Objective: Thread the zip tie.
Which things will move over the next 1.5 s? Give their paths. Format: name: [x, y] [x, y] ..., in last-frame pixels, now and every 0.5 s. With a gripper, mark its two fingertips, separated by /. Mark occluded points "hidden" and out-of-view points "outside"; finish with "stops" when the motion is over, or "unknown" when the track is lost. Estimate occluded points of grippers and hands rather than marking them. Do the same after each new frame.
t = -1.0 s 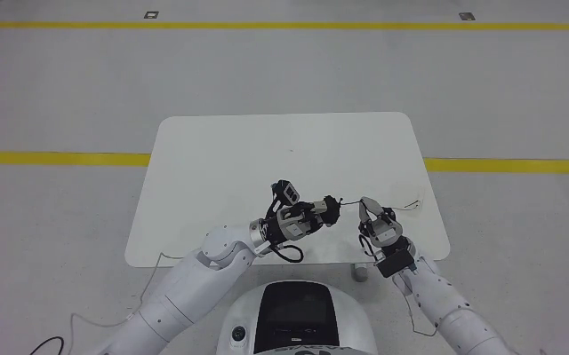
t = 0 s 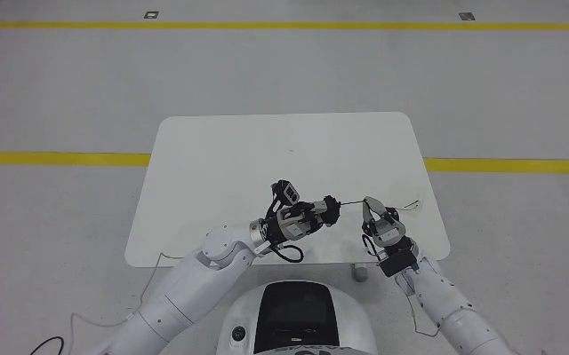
robot's right gripper: [363, 199]/[364, 199] [364, 199]/[365, 199] [368, 199]/[368, 199] [376, 197]/[393, 188]

